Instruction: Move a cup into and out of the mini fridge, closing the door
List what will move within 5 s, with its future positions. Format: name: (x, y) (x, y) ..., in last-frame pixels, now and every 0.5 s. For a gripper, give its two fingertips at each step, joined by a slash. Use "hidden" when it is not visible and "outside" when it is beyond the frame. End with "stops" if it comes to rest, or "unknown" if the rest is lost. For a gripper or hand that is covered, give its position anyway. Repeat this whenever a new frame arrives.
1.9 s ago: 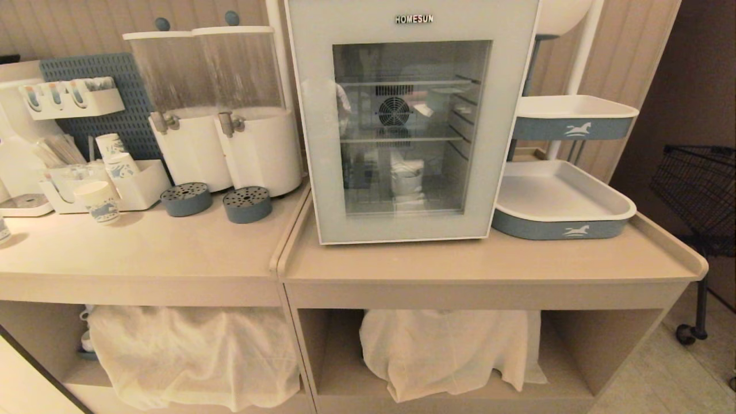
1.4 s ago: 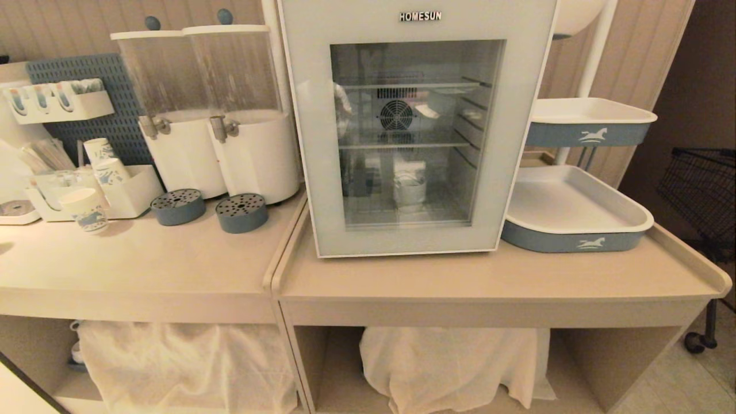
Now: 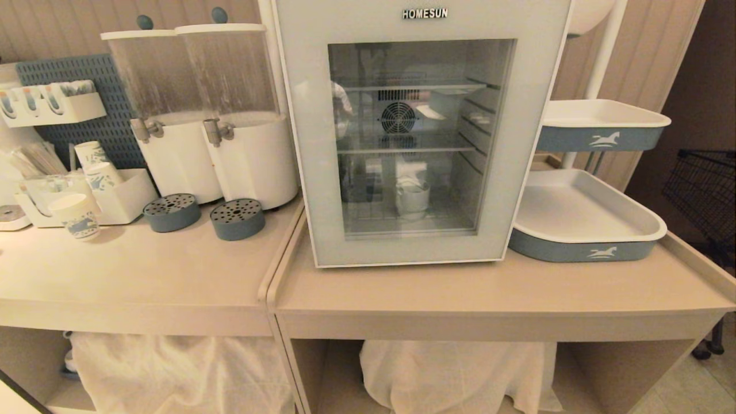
robot's left gripper: outside outside (15, 191)/(15, 191) (167, 176)/(167, 176) (181, 152)/(181, 153) (224, 172)/(225, 172) (244, 193)/(247, 198) (265, 175)/(261, 191) (281, 167)/(276, 189) (296, 173)/(293, 195) (303, 175)/(300, 197)

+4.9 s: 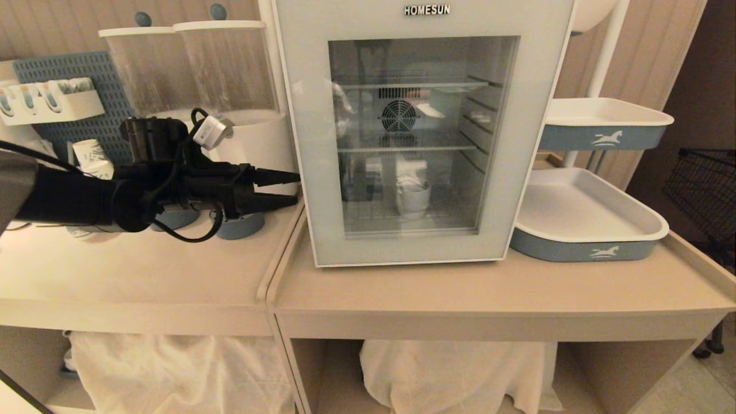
white-framed glass mini fridge door: (419, 129) (421, 128) (422, 128) (422, 128) (420, 128) (417, 128) (417, 128) (419, 128) (423, 131) (423, 134) (428, 143)
robot's left gripper: (302, 175)/(299, 197) (311, 175)/(308, 199) (315, 179)/(320, 203) (321, 191)/(318, 213) (319, 185)/(313, 210) (296, 161)/(302, 182) (298, 157)/(306, 177) (309, 165)/(316, 183) (320, 172)/(322, 190) (321, 179)/(322, 198) (318, 197)/(312, 225)

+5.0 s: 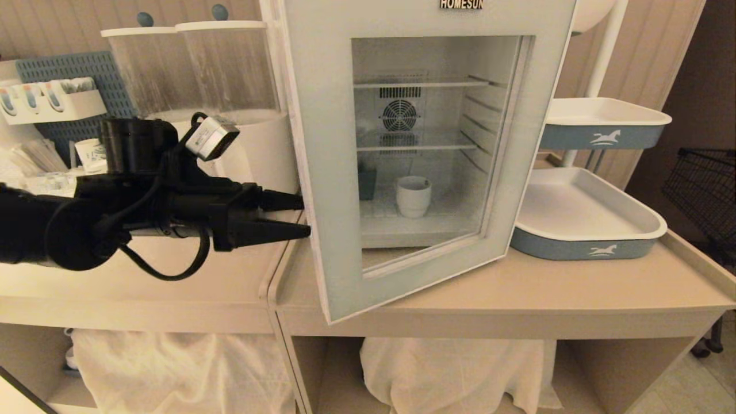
white-framed glass mini fridge door: (428, 143) (444, 159) (453, 165) (461, 169) (469, 173) (491, 178) (537, 186) (577, 190) (596, 192) stops
robot's left gripper: (318, 197)/(312, 225) (330, 230)/(298, 311) (370, 304)/outside (386, 357)/outside (374, 299)/outside (401, 256)/(428, 372) (428, 260)/(463, 375) (489, 288)/outside (521, 317)/outside (599, 376)/outside (569, 393)/outside

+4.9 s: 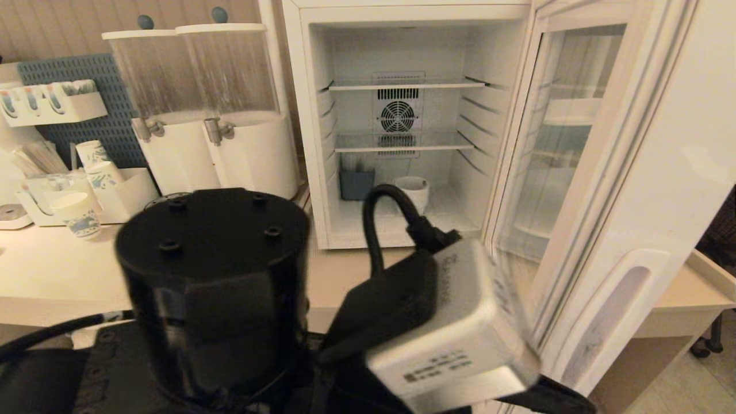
robot's left gripper: (587, 398)/outside (442, 365)/outside (214, 306)/outside (129, 349)/(135, 399) (52, 365)/(61, 407) outside outside outside outside outside outside

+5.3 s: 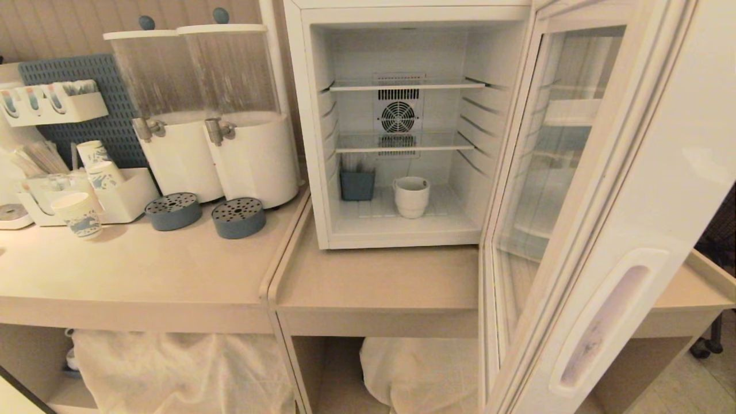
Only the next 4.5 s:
white-framed glass mini fridge door: (596, 192) (596, 192) (587, 187) (563, 176) (545, 165) (578, 166) (637, 169) (685, 170) (722, 171) (735, 172)

